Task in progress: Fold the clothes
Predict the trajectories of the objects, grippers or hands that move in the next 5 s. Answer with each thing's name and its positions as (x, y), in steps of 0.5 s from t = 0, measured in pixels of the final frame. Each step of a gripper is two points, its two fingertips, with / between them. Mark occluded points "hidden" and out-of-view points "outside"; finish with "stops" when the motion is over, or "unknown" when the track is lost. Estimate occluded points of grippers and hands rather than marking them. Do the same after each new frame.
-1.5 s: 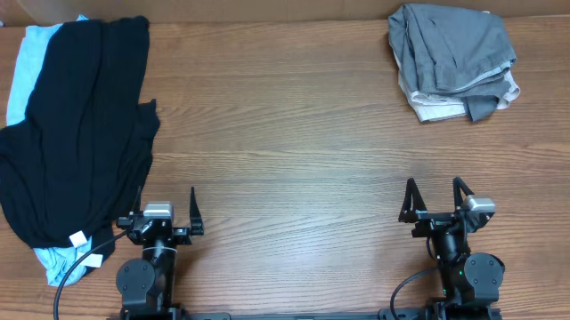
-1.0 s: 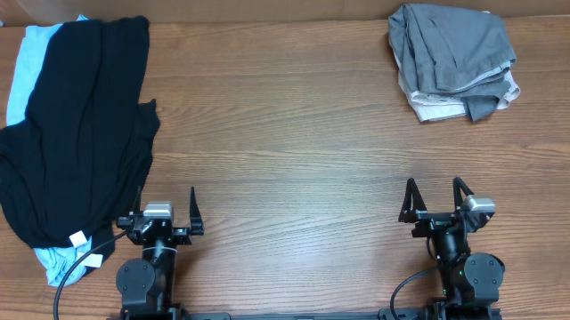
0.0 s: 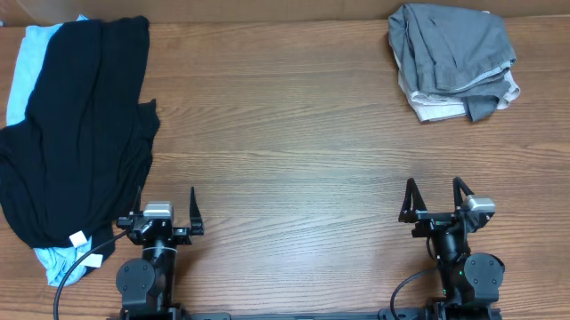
robot's left gripper: (140, 189)/(190, 187) (140, 189)/(190, 187) (140, 189)/(190, 187) (140, 188)/(189, 187) (145, 186)/(194, 188) (136, 179)/(189, 181) (149, 150)/(199, 157) (167, 132)/(211, 137) (141, 142)/(183, 140) (125, 158)/(160, 153) (145, 170)/(146, 170)
robot's right gripper: (411, 180)/(456, 180) (411, 180)/(456, 180) (411, 180)/(456, 180) (413, 179)/(458, 178) (415, 177)/(460, 176) (419, 176)/(467, 173) (421, 170)/(472, 167) (391, 142)/(431, 141) (367, 142)/(399, 140) (368, 144)/(396, 142) (370, 145)/(393, 143)

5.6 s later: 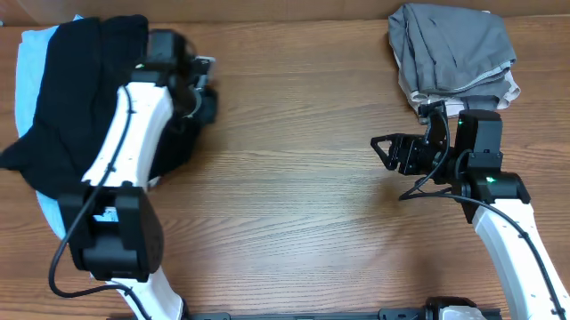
black T-shirt: (103, 114) (157, 111) (246, 119) (267, 124) (266, 128) stops
robot's left gripper: (210, 114)/(210, 114) (280, 102)/(280, 102) (339, 80)/(339, 80) (331, 61)/(365, 81) (214, 54)/(252, 58) (186, 55)/(227, 57) (181, 61)/(223, 63) (179, 61)/(220, 62) (178, 61)/(220, 62) (174, 61)/(217, 63) (174, 63)/(217, 65)
robot's right gripper: (374, 144)/(395, 143) (397, 136)/(416, 142) (417, 135)/(436, 144) (426, 136)/(444, 147) (348, 166)/(371, 169) (306, 197)/(332, 191) (306, 195)/(332, 187) (305, 192)/(331, 184) (306, 185)/(332, 183) stops

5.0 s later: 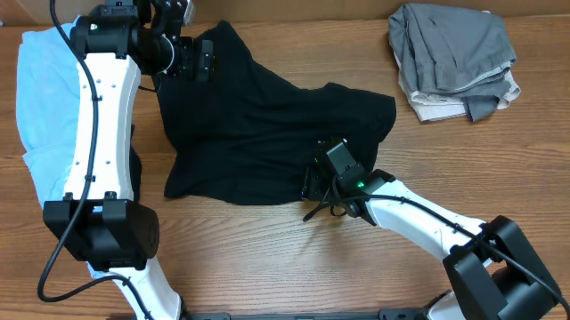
black T-shirt: (265, 132) (265, 132) (265, 132) (307, 147) (333, 157) stops
robot's left gripper: (174, 63)/(217, 65) (173, 63)/(216, 65) (171, 63)/(213, 65) (169, 67)/(211, 69) (179, 127)/(217, 126) (191, 161)/(217, 158) (185, 166)/(210, 163) (201, 161)/(201, 161) (197, 136)/(197, 136) (194, 123)/(195, 123) (194, 122)/(195, 122)
robot's right gripper: (306, 182)/(330, 183) (302, 181)/(327, 182) (318, 193)/(319, 193) (413, 195)/(413, 195) (447, 185)/(463, 201) (440, 185)/(457, 202) (420, 183)/(438, 197) (400, 182)/(419, 195) (398, 193)/(416, 203) (326, 221)/(350, 221) (309, 247)/(336, 245)

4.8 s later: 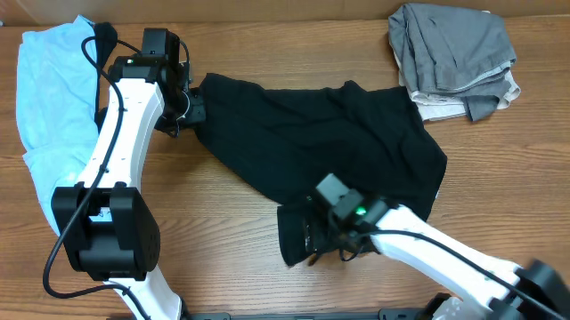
black T-shirt: (335, 158) (335, 158) (335, 158) (335, 156) (344, 159) (344, 160) (344, 161) (337, 151) (330, 142) (326, 138) (322, 144)
robot's left gripper: (194, 122)/(195, 122) (194, 122)/(195, 122) (194, 125)/(194, 125) (196, 133)/(196, 133) (219, 136)/(219, 135) (216, 135)/(217, 135) (216, 136)/(216, 136) (212, 134)/(212, 134) (141, 45)/(141, 45) (98, 50)/(98, 50) (142, 72)/(142, 72)
robot's right gripper: (310, 240)/(337, 238) (305, 253)/(332, 250) (341, 255)/(368, 262) (382, 222)/(405, 237) (370, 229)/(396, 241) (365, 243)/(392, 255) (361, 243)/(383, 254) (377, 246)/(377, 246) (517, 100)/(517, 100) outside (522, 104)/(522, 104)

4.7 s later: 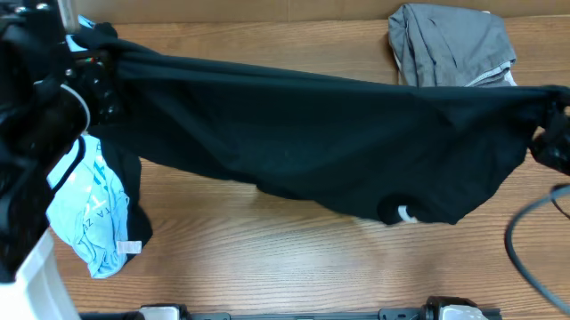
black T-shirt: (324, 137) (321, 149) (319, 159) stops
robot's left gripper: (107, 60)/(107, 59) (164, 79)/(164, 79) (218, 115)/(218, 115) (223, 126)/(230, 126) (219, 124)/(231, 124) (221, 122)/(245, 121) (198, 93)/(232, 94) (196, 129)/(224, 122) (212, 136)/(237, 126) (216, 132)/(235, 124) (221, 136)/(224, 135)
robot's right gripper: (558, 106)/(558, 106) (495, 110)/(495, 110) (456, 132)/(456, 132) stops

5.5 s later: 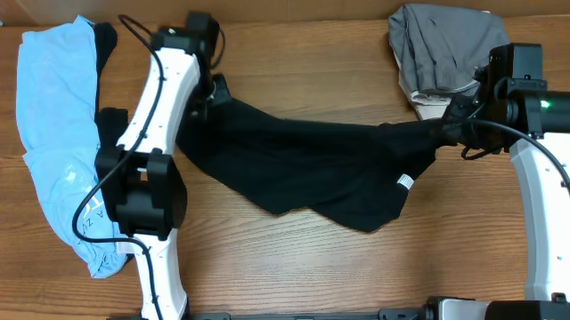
black T-shirt: (315, 159) (299, 130) (364, 151) (460, 192) (490, 199) (483, 191) (483, 191) (483, 191) (447, 167) (394, 139) (354, 123)
robot's left gripper: (208, 113)/(209, 113) (182, 61)/(182, 61) (95, 17)/(102, 15) (15, 57)/(15, 57) (178, 40)/(189, 40) (348, 101)/(365, 113) (412, 155)/(427, 189) (414, 174)/(422, 206) (383, 168)/(383, 168) (255, 81)/(255, 81) (229, 77)/(229, 77)
robot's right gripper: (451, 131)/(454, 132) (459, 122)/(460, 122) (562, 122)/(563, 122) outside (561, 117)/(562, 117) (556, 110)/(556, 110) (556, 110)/(556, 110) (552, 110)/(552, 110) (550, 109)/(550, 109) (514, 85)/(515, 85) (537, 84)/(537, 84)

